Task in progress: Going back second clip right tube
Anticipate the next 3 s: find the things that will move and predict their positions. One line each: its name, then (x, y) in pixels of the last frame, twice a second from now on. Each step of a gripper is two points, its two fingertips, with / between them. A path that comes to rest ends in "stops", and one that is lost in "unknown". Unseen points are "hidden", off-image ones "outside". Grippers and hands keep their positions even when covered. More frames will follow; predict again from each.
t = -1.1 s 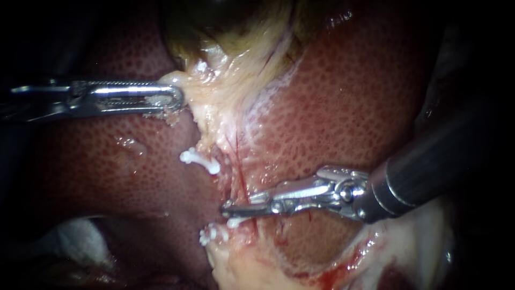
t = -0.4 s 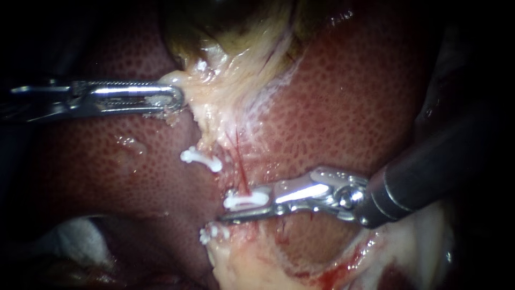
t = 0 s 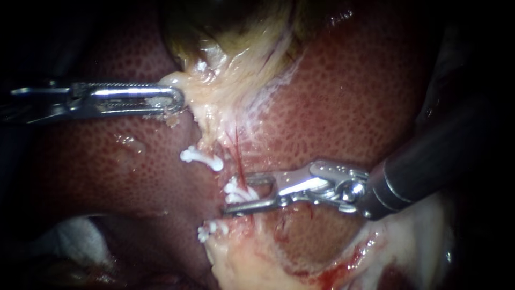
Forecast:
right gripper: (241, 179)/(223, 212) (249, 177)/(234, 210) (246, 179)/(230, 212) (242, 180)/(222, 215) (259, 169)/(246, 208) (283, 156)/(277, 198) (306, 142)/(308, 187)

